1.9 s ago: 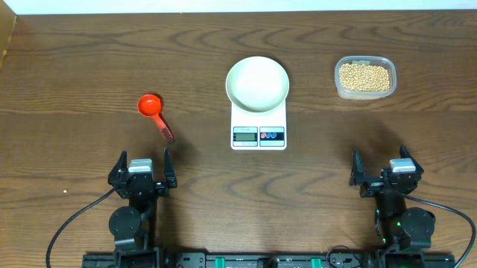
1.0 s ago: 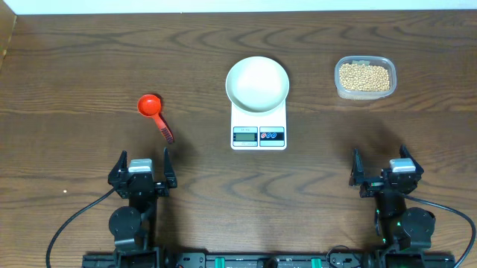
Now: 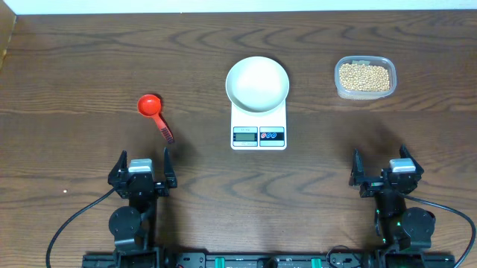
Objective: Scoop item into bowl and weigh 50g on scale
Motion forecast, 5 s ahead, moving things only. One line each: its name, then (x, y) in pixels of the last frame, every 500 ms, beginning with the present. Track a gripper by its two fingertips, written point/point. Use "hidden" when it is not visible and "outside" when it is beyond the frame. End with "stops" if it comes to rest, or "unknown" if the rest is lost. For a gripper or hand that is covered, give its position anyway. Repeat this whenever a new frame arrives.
red measuring scoop: (154, 114) (154, 114) (154, 114) (154, 114) (154, 114) (154, 114) (154, 114) (154, 114) (154, 114) (155, 113) (159, 95)
robot's left gripper: (126, 153)/(164, 151) (126, 153)/(164, 151) (126, 153)/(164, 151) (128, 154)/(165, 153) (130, 135)/(168, 137) (138, 103)/(171, 106) (130, 83)/(159, 83) (119, 100)/(142, 92) (132, 116)/(147, 110) (142, 111)/(144, 111) (140, 101)/(141, 100)

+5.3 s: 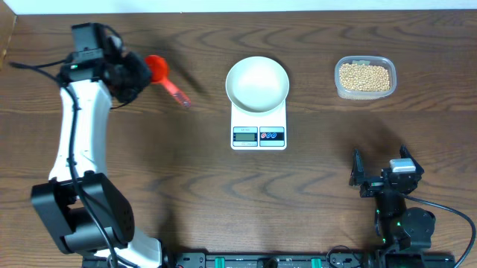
red measuring scoop: (162, 77) (232, 85) (256, 87) (258, 83) (259, 81) (261, 75) (264, 70) (267, 76) (268, 81) (268, 81) (273, 78)
robot's left gripper: (149, 78)/(149, 77) (215, 84)/(216, 83) (237, 91)/(238, 90) (239, 89)/(240, 88) (239, 87)/(240, 86) (243, 77)/(243, 76) (249, 79)/(249, 78) (252, 91)/(253, 89) (253, 91)/(253, 90) (253, 91)/(253, 90) (251, 95)/(255, 85)
robot's right gripper: (356, 151)/(399, 147) (356, 151)/(399, 147) (356, 150)/(399, 147) (347, 150)/(392, 137) (338, 128)/(379, 106) (326, 80)/(348, 56) (312, 68)/(325, 51) (284, 73)/(290, 67) (278, 82)/(282, 81) (279, 85)/(281, 85) (280, 85)/(280, 85)

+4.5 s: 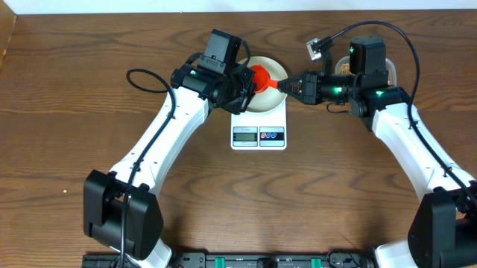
red measuring scoop: (268, 81) (273, 78) (302, 69) (346, 55) (372, 46) (373, 48) stops
robot's left gripper: (253, 91)/(253, 90) (250, 98)/(256, 82) (228, 95)/(247, 72) (223, 91)/(224, 91) (261, 140)/(263, 141) (262, 133)/(263, 133) stops
robot's right gripper: (279, 85)/(281, 85) (280, 85)/(280, 85) (313, 70)/(313, 70) (364, 55)/(364, 55) (377, 51)/(377, 51) (378, 52)/(378, 52) stops

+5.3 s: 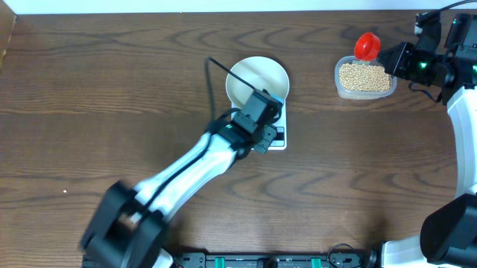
red measuring scoop: (374, 51) (378, 46) (385, 45) (384, 45) (384, 45) (384, 45) (383, 46) (382, 49) stops
robot's left gripper: (260, 127)/(261, 128) (238, 125)/(239, 125) (225, 146)/(226, 147) (228, 148)/(229, 149) (222, 145)/(236, 153) (218, 142)/(240, 155) (202, 129)/(230, 139) (205, 150)/(231, 158) (201, 151)/(234, 163) stops
robot's right gripper: (380, 55)/(380, 55) (382, 51)/(382, 51) (389, 49)/(389, 49) (386, 49)/(386, 49) (386, 49)/(386, 49) (386, 49)/(386, 49) (386, 49)/(386, 49) (385, 55)/(385, 55) stops

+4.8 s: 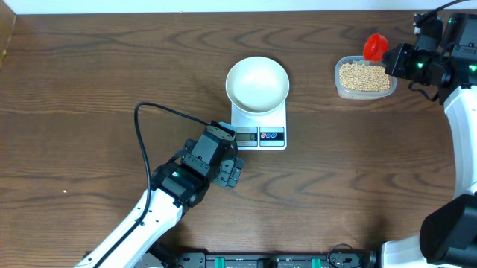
red measuring scoop: (382, 51) (382, 51) (382, 51) (383, 52) (383, 54) (389, 57) (384, 63) (380, 69) (374, 72) (367, 74) (364, 77)
robot's right gripper: (385, 56)/(385, 56) (385, 56)/(385, 56) (385, 56)/(385, 56) (385, 57)/(385, 57) (385, 58)/(385, 58) (389, 61)/(389, 61) (383, 71)/(383, 71) (380, 72)/(380, 72) (378, 74)/(378, 74) (366, 79)/(366, 79) (363, 83)/(363, 83)

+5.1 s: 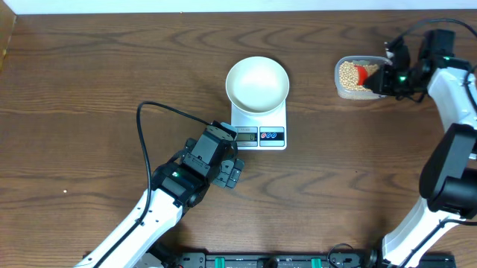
red measuring scoop: (365, 77) (376, 73) (383, 67) (363, 62) (311, 60) (285, 69) (266, 79) (262, 82) (270, 80) (308, 57) (350, 47)
robot's right gripper: (367, 83)/(367, 83) (386, 77)/(386, 77) (401, 74)/(401, 74) (382, 66)/(382, 66) (326, 62)/(326, 62) (282, 76)/(282, 76) (272, 82)/(272, 82) (267, 85)/(267, 85) (266, 84)/(266, 84) (282, 70)/(282, 70) (367, 56)/(367, 56)

